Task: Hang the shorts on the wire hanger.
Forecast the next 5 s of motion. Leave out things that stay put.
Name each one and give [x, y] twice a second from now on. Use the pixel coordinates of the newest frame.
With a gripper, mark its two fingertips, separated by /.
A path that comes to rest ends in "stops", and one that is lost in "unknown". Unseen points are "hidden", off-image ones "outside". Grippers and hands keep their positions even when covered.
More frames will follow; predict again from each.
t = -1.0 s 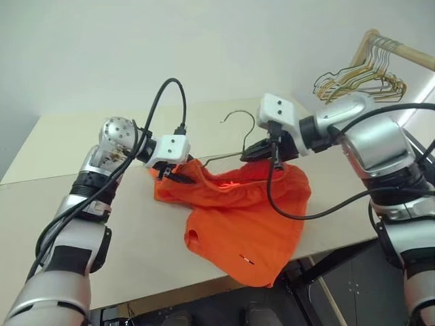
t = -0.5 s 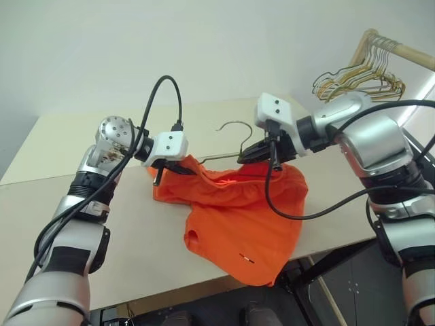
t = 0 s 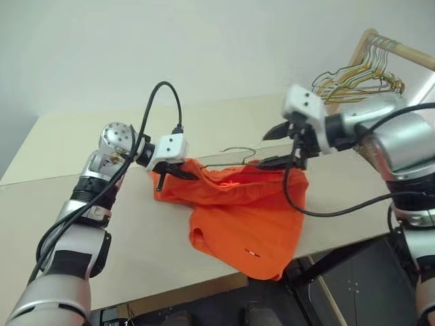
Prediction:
orange shorts: [241, 213] [241, 213] [241, 213] [241, 213] [241, 216] [242, 210] [287, 203] [364, 185] [379, 190] [389, 200] [399, 207]
wire hanger: [241, 168] [241, 167] [240, 166] [241, 165] [248, 164] [277, 153] [355, 149] [428, 151] hidden hidden hidden
left gripper: [198, 177]/[198, 179] [199, 177]/[199, 180] [198, 175]/[198, 178] [198, 172]/[196, 178] [200, 153]/[196, 179] [191, 95]/[209, 127] [228, 96]/[256, 120] [231, 95]/[258, 117] [231, 96]/[259, 120] [233, 96]/[260, 122] [237, 98]/[263, 124]
right gripper: [262, 139]/[254, 166] [294, 152]/[288, 181] [282, 177]/[280, 194] [276, 184]/[276, 189] [279, 195]/[278, 199] [287, 206]/[285, 209] [336, 209]/[336, 212] [390, 182]/[389, 186] outside outside outside

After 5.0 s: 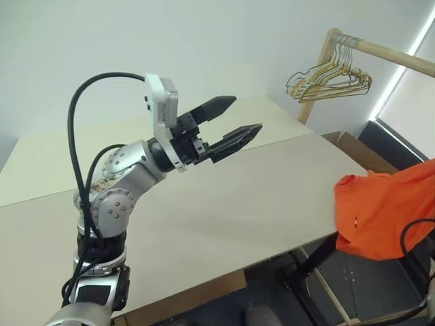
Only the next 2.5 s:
orange shorts: [399, 207] [405, 215] [409, 227] [413, 240] [416, 248] [419, 251]
left gripper: [237, 98]/[263, 124] [235, 98]/[261, 126] [208, 117]/[233, 143] [180, 136]/[206, 161] [165, 152]/[190, 177] [162, 156]/[187, 181]

